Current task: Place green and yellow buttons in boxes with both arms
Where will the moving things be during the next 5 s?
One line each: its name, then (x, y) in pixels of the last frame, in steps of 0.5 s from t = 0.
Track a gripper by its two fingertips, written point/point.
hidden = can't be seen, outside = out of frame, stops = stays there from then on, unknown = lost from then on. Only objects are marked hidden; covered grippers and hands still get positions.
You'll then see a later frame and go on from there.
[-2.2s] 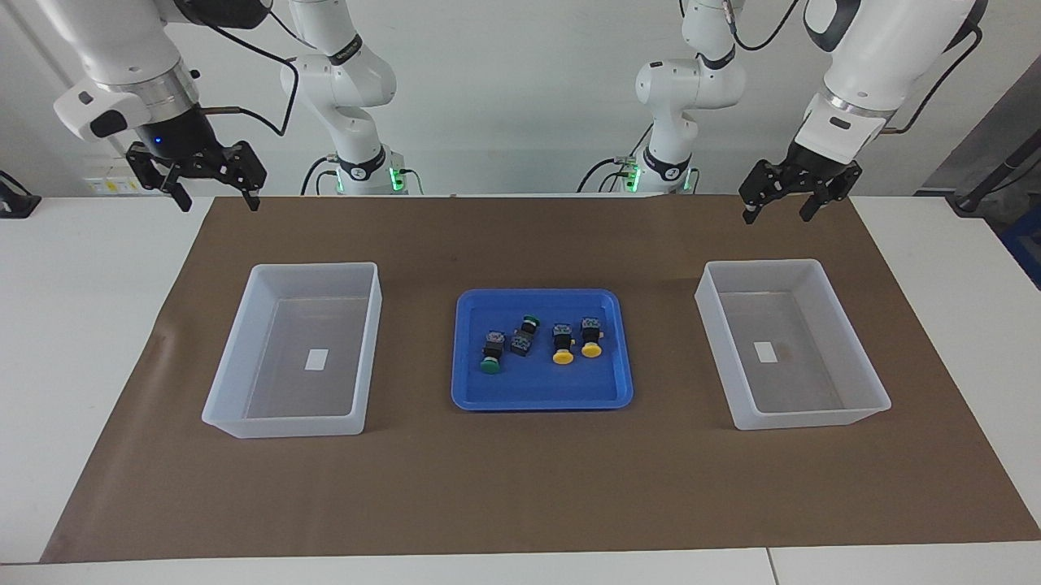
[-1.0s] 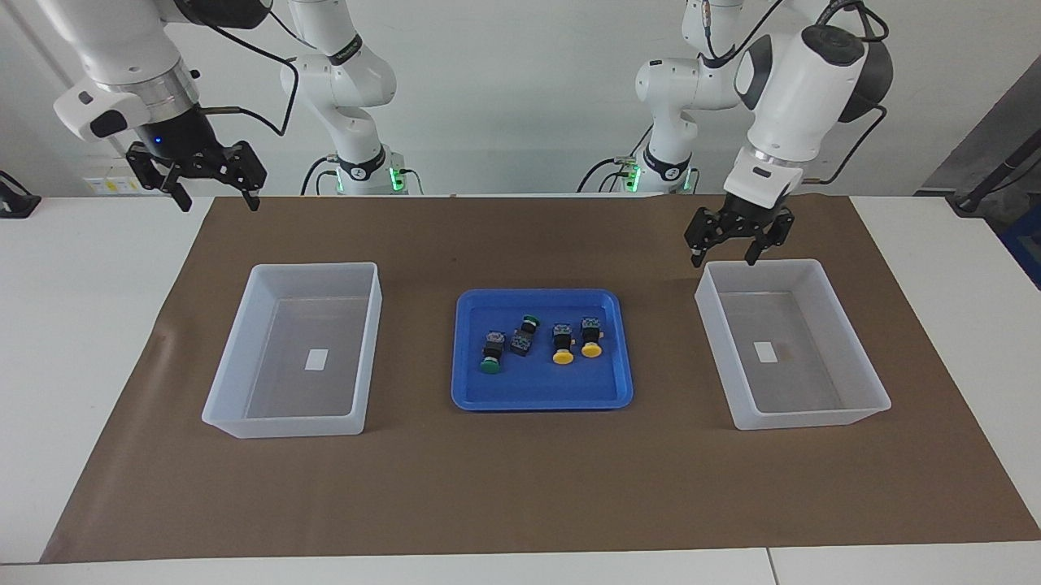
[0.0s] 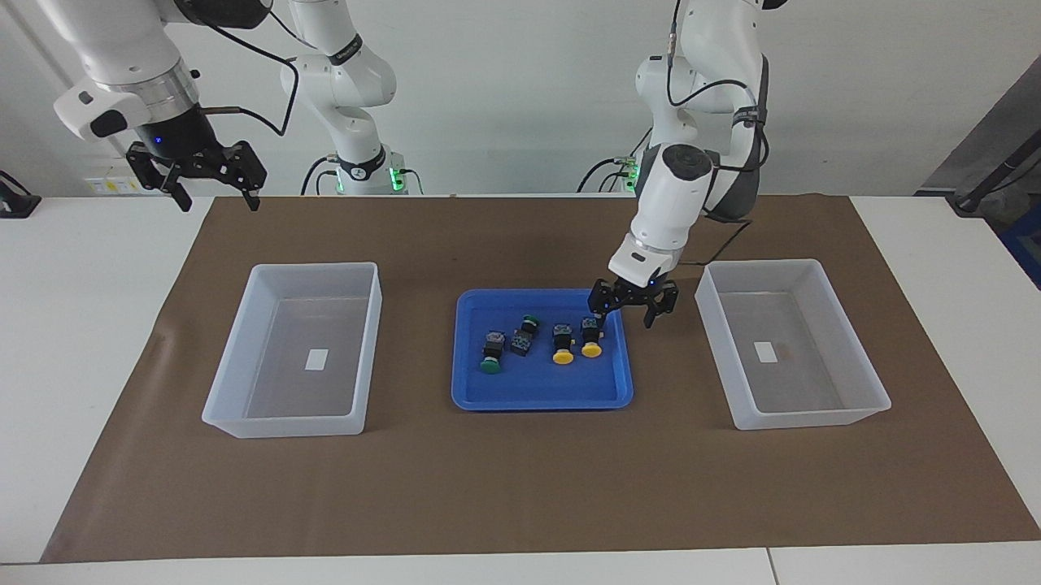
green push button: (493, 353) (493, 353) (493, 353) (493, 353) (493, 353) (493, 353) (493, 353) (493, 353) (493, 353) (476, 353) (396, 351)
yellow push button: (590, 338) (590, 338) (590, 338) (590, 338) (598, 339) (659, 339) (763, 339) (774, 343) (761, 345) stops
robot's left gripper: (602, 327)/(646, 327) (581, 338)/(624, 339) (572, 337)/(612, 340) (575, 345)/(606, 347) (584, 351)/(598, 351) (634, 353)/(648, 351) (756, 354)/(771, 351) (771, 361)/(786, 360) (746, 355)/(774, 356) (766, 351)/(814, 352) (753, 349)/(801, 347)
robot's right gripper: (190, 207)/(253, 206) (191, 207)/(254, 206) (198, 208)/(258, 211) (217, 209)/(278, 211) (251, 231)/(311, 232) (375, 289)/(426, 295) (455, 337)/(498, 348) (477, 354)/(521, 359) (476, 361)/(510, 364) (481, 367)/(496, 368) (396, 353)/(414, 356)

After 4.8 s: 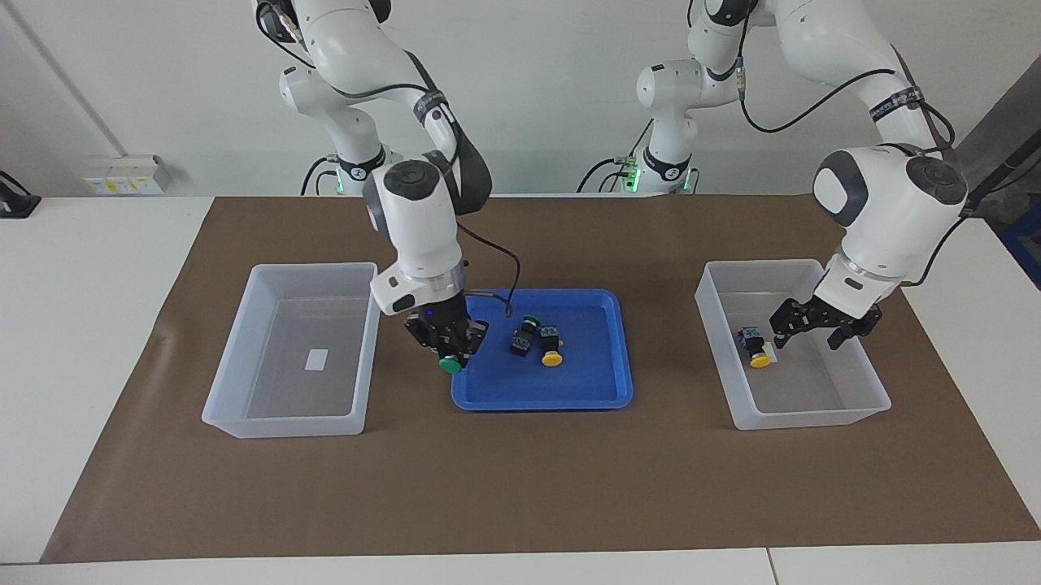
green push button: (451, 353) (322, 349) (294, 371) (299, 377) stops
green push button: (524, 336) (524, 336) (524, 336) (524, 336) (524, 336) (524, 336) (524, 336) (524, 336) (524, 336) (522, 336) (493, 338)
yellow push button: (551, 346) (551, 346) (551, 346) (551, 346) (551, 346) (562, 346) (584, 353) (655, 350) (764, 335) (819, 332) (801, 338)
robot's left gripper: (781, 346)/(831, 346) (682, 348)/(730, 346) (584, 338)/(629, 340) (549, 340)/(592, 341) (540, 348)/(581, 349) (555, 359)/(573, 359) (561, 361)/(576, 361) (641, 369)/(656, 365) (755, 345)/(771, 343) (811, 342)/(828, 342) (793, 348)/(809, 348)
robot's right gripper: (444, 361)/(461, 364) (306, 356)/(324, 357) (284, 383)/(301, 384) (291, 387)/(311, 388) (272, 362)/(322, 363) (331, 340)/(383, 340) (429, 322)/(473, 331) (470, 328)/(510, 336) (505, 332)/(545, 337) (514, 339)/(535, 342) (487, 340)/(506, 344)

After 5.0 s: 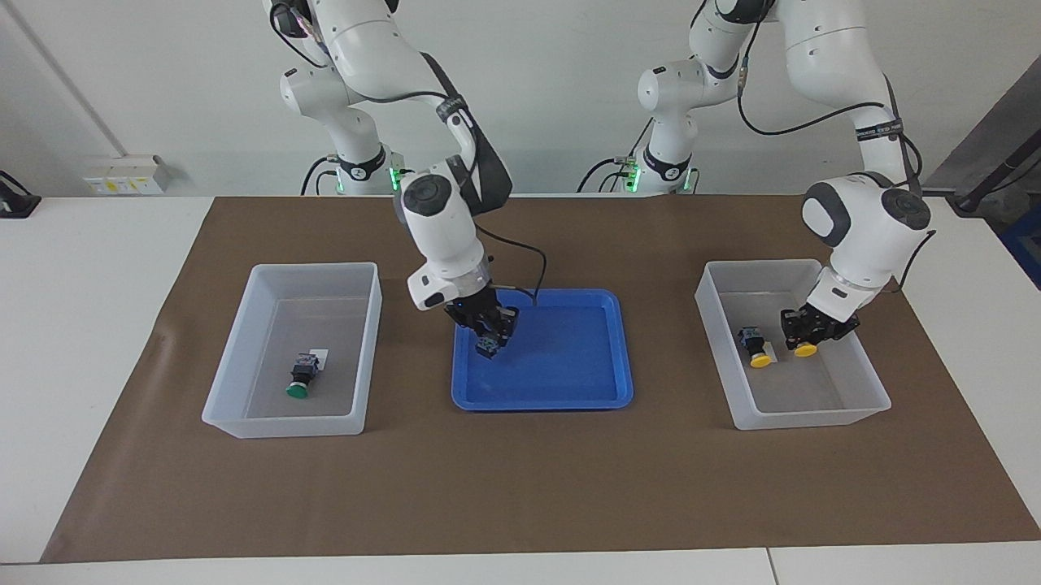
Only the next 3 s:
green push button: (491, 338) (372, 328) (323, 333) (336, 338) stops
robot's left gripper: (793, 349)/(808, 349) (791, 351)/(822, 352) (824, 310)/(859, 312) (795, 262)/(834, 264) (791, 227)/(847, 230) (791, 217)/(847, 220) (771, 219)/(826, 222)
robot's right gripper: (482, 339)/(501, 343) (360, 330)/(382, 330) (317, 335)/(338, 330) (328, 342)/(349, 335) (304, 339)/(351, 329) (267, 300)/(321, 298) (217, 219)/(277, 221)

